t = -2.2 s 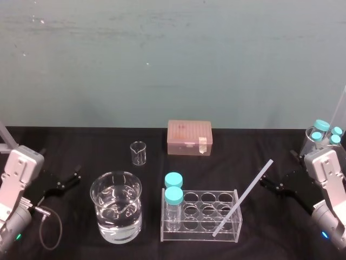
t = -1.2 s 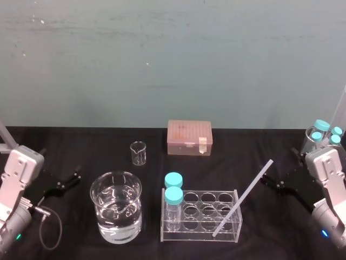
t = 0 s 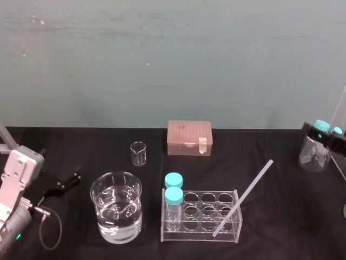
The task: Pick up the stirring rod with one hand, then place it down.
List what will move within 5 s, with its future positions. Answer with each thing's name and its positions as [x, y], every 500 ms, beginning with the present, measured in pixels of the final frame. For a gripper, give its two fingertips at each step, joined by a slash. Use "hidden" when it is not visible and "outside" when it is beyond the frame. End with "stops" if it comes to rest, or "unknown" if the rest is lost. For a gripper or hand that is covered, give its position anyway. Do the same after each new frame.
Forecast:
robot's right gripper: [304, 124]/[330, 133] [297, 169]/[318, 176] [280, 176]/[300, 187] [262, 171]/[280, 184] [251, 171]/[270, 182] [248, 165]/[267, 177] [246, 163]/[264, 176] [245, 166]/[263, 178] [243, 169]/[262, 181] [243, 171]/[262, 182] [246, 172]/[259, 180]

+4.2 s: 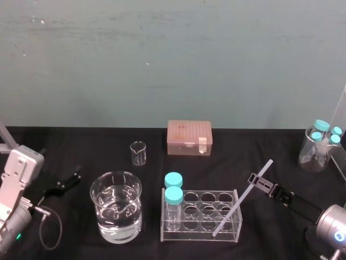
white stirring rod: [243, 198] [242, 198] [242, 198] [243, 198] [244, 197] [249, 183] [260, 157] [259, 126] [238, 116] stops
robot's right gripper: [243, 170]/[262, 182] [244, 171]/[261, 182] [248, 173]/[257, 179] [254, 177]/[256, 178] [254, 177]/[256, 178] [260, 164]/[261, 165] [275, 138]/[277, 139] [270, 103]/[272, 103] [244, 96]/[246, 96] [239, 98]/[241, 97] [238, 99]/[240, 98]

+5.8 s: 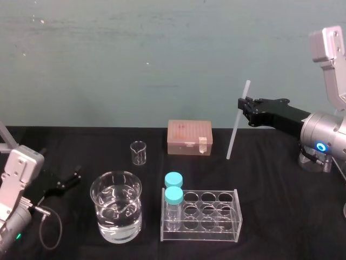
white stirring rod: [238, 120] [238, 119] [238, 119] [238, 119] [238, 119] [238, 116] [257, 119] [257, 141] [245, 162] [242, 170] [239, 177]
robot's right gripper: [239, 101]/[242, 100] [239, 100]/[241, 99] [239, 100]/[241, 99] [239, 100]/[241, 99] [239, 100]/[241, 99] [240, 97]/[243, 97] [264, 98]/[266, 97] [259, 123]/[261, 122] [248, 145]/[250, 144] [244, 152]/[246, 150] [241, 161]/[243, 159]

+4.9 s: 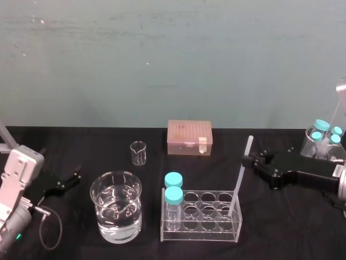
white stirring rod: [240, 176] [237, 183] [234, 190] [233, 194] [233, 196] [233, 196] [229, 200] [224, 202] [224, 208] stops
robot's right gripper: [242, 158]/[244, 157] [238, 170]/[239, 168] [236, 173]/[237, 172] [233, 181]/[234, 179] [233, 182]/[234, 180] [233, 182]/[234, 180] [226, 187]/[235, 175] [222, 192]/[239, 170] [223, 187]/[240, 162] [236, 123]/[253, 103] [252, 94]/[280, 82]

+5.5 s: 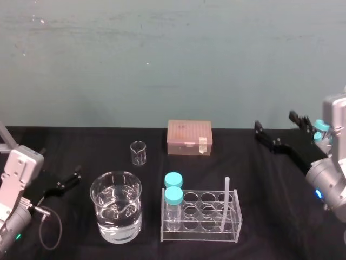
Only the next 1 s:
robot's right gripper: [256, 122]/[289, 114] [261, 138]/[293, 133] [261, 137]/[293, 131]

